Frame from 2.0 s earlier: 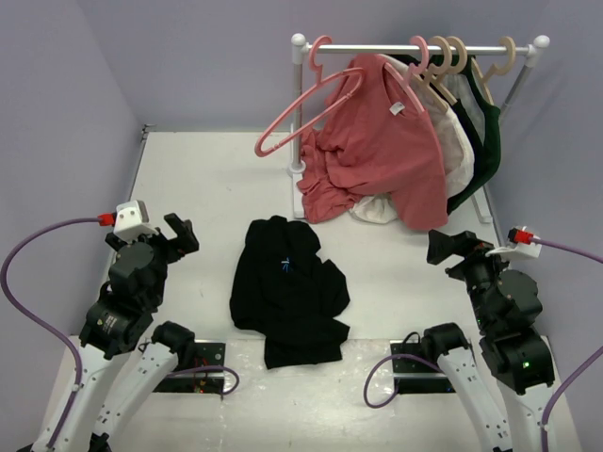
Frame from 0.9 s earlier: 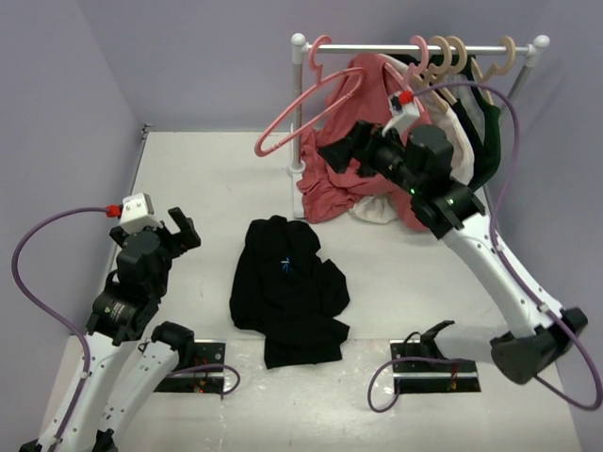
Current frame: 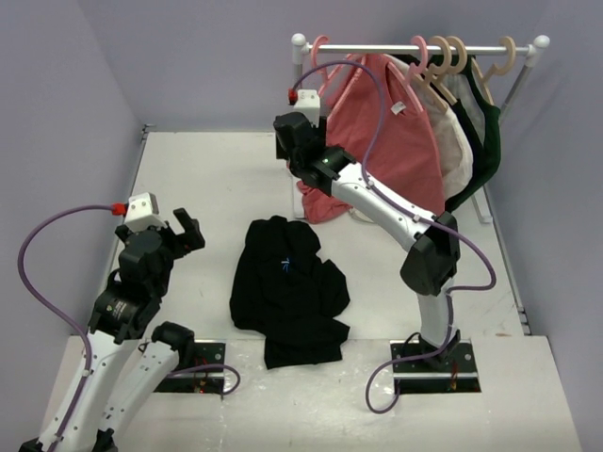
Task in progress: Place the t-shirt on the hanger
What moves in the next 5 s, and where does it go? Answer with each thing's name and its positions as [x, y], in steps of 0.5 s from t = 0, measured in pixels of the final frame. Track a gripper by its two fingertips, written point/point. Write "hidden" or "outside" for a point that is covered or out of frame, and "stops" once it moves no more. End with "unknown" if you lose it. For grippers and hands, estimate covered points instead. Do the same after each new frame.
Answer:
pink plastic hanger: [322, 103] [315, 104] [326, 94] [325, 95] [324, 98] [323, 99] [323, 102] [324, 102] [349, 119] [375, 147] [380, 161]
robot's left gripper: [158, 230]/[195, 220] [158, 230]/[195, 220] [158, 231]/[194, 221] [158, 231]/[194, 221] [158, 231]/[194, 221] [158, 230]/[194, 220] [158, 230]/[194, 220] [158, 230]/[195, 220] [165, 228]/[202, 220] [225, 261]/[256, 257] [235, 290]/[238, 289]
robot's right gripper: [288, 140]/[312, 140] [334, 138]/[342, 139] [342, 144]/[357, 144] [333, 135]/[354, 131] [339, 131]/[364, 125] [349, 127]/[373, 119] [346, 138]/[350, 136] [344, 140]/[345, 140] [370, 166]/[371, 166] [408, 214]/[409, 213] [397, 224]/[398, 224]

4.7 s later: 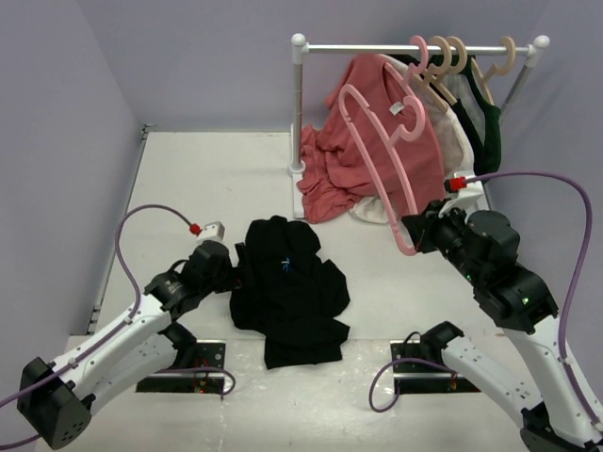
pink plastic hanger: [384, 156] [377, 165] [369, 172] [364, 178] [359, 181] [356, 182] [352, 186] [347, 190] [355, 190] [369, 188] [371, 189]
black t-shirt: [287, 291] [292, 287] [297, 283] stops
robot's left gripper: [224, 278]/[255, 271] [242, 286]/[242, 286] [278, 214]/[285, 213] [242, 218]/[267, 215] [243, 264]/[254, 261] [251, 253]/[259, 251] [249, 251]/[258, 249] [252, 251]/[252, 251] [272, 208]/[272, 208] [294, 234]/[301, 235] [284, 229]/[292, 230]
robot's right gripper: [405, 217]/[406, 216] [395, 225]/[396, 224] [394, 226]/[395, 226] [390, 229]/[391, 228] [386, 231]/[386, 230] [383, 231]/[384, 231] [381, 232]/[382, 231] [380, 232]/[381, 232] [386, 245]/[387, 244] [399, 241]/[400, 240] [396, 241]/[397, 240]

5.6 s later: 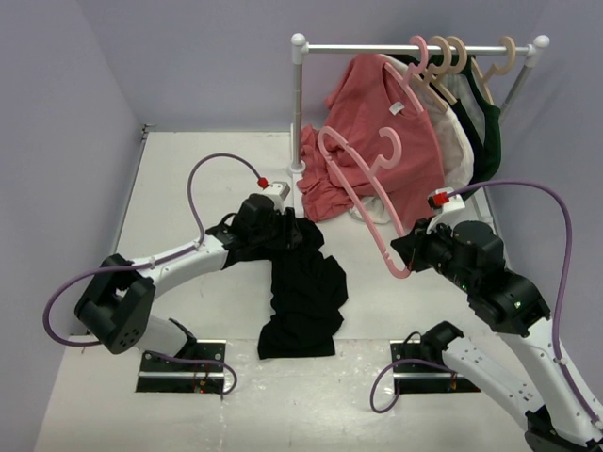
pink plastic hanger: [368, 189] [366, 191] [364, 193] [363, 193] [362, 194] [360, 195] [359, 196] [353, 203] [348, 229] [357, 253] [359, 261]
robot's left gripper: [288, 235]/[301, 237] [286, 228]/[298, 229] [281, 223]/[286, 223] [294, 227]/[299, 228] [291, 225]/[302, 227] [290, 226]/[301, 228] [292, 226]/[292, 226] [281, 213]/[281, 213] [278, 211]/[278, 211] [270, 231]/[270, 231] [274, 221]/[274, 221]
robot's right gripper: [394, 241]/[395, 241] [393, 241]/[394, 241] [391, 243]/[391, 243] [390, 243]/[391, 243] [390, 243]/[391, 243] [388, 244]/[389, 244] [387, 244]/[388, 244] [382, 248]/[383, 248] [379, 277]/[380, 277] [396, 299]/[397, 299] [396, 306]/[397, 306]

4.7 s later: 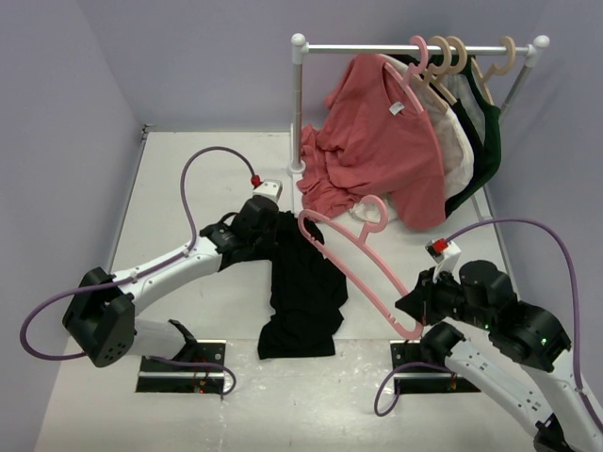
pink plastic hanger: [362, 260] [357, 262] [354, 262] [339, 254] [314, 241] [286, 221] [276, 225] [277, 243] [292, 226] [292, 225] [287, 221]
black t-shirt: [295, 280] [295, 280] [295, 279] [294, 279] [291, 276] [282, 264] [272, 262] [265, 268] [276, 261] stops
robot's left gripper: [271, 230]/[271, 230] [275, 219]/[275, 219] [278, 215]/[278, 215] [281, 217]/[281, 217] [275, 209]/[275, 209] [263, 194]/[263, 194] [270, 208]/[270, 208] [263, 200]/[278, 206] [227, 209]/[247, 210] [251, 214]/[276, 217] [256, 209]/[267, 209]
robot's right gripper: [397, 302]/[398, 301] [397, 305]/[398, 304] [395, 302]/[396, 302] [383, 294]/[384, 294] [358, 283]/[359, 283] [322, 264]/[322, 263] [328, 242]/[328, 242] [323, 267]/[324, 266] [332, 263]/[333, 262] stops

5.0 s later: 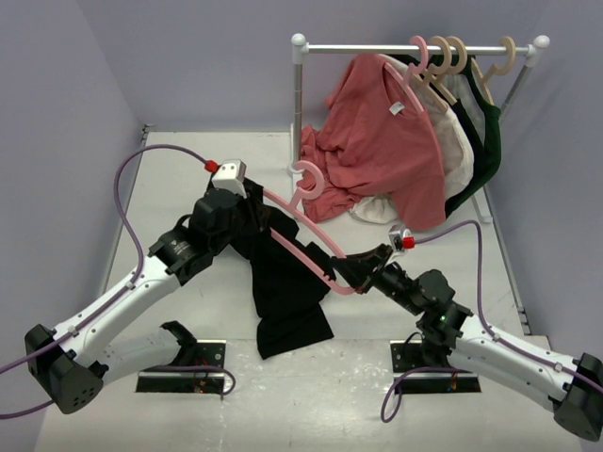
pink plastic hanger: [287, 221] [281, 220] [265, 246] [310, 223] [340, 215] [323, 229] [285, 215] [276, 199] [278, 209] [258, 240] [254, 232]
black t-shirt: [276, 261] [273, 263] [270, 273] [281, 257] [302, 242] [301, 252] [292, 250] [278, 238] [280, 242] [272, 254] [269, 253]
robot's left gripper: [257, 209]/[267, 209] [254, 202]/[254, 202] [226, 221]/[226, 221] [246, 226]/[246, 226] [305, 202]/[305, 202] [283, 194]/[283, 194] [286, 198]/[286, 198] [287, 202]/[287, 202] [250, 186]/[250, 186] [257, 193]/[257, 193] [258, 195]/[258, 195]
robot's right gripper: [330, 259]/[330, 258] [327, 255]/[327, 254] [322, 275]/[323, 274] [319, 245]/[320, 244] [394, 247]/[395, 247] [360, 266]/[360, 265] [327, 246]/[328, 246] [305, 219]/[306, 219] [322, 222]/[323, 221] [311, 261]/[312, 260] [303, 253]/[304, 252]

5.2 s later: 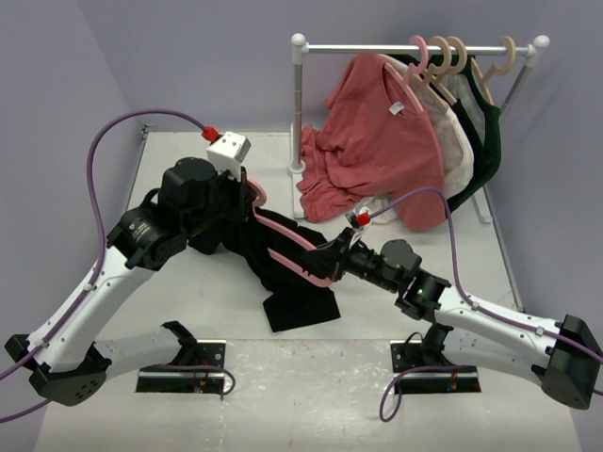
pink plastic hanger: [253, 229] [272, 218] [275, 214] [285, 200] [292, 192] [312, 188] [316, 195] [312, 198] [306, 202] [300, 213] [298, 226]
black t-shirt: [268, 252] [274, 252] [274, 249] [277, 240] [278, 232] [284, 221] [284, 228] [284, 230] [282, 234] [279, 240] [275, 242]
robot's left gripper: [255, 193]/[255, 193] [242, 189]/[242, 189] [278, 194]/[278, 194] [275, 204]/[275, 204] [249, 182]/[282, 198] [212, 164]/[250, 167] [251, 168]/[273, 170] [261, 173]/[270, 173] [261, 176]/[261, 176] [237, 149]/[237, 149] [239, 163]/[239, 163]
robot's right gripper: [303, 252]/[304, 251] [321, 249]/[322, 249] [320, 251]/[321, 250] [329, 235]/[329, 234] [333, 237]/[334, 236] [355, 239]/[356, 238] [358, 245]/[358, 244] [355, 245]/[356, 244] [352, 246]/[352, 245] [345, 251]/[346, 251] [348, 261]/[348, 260]

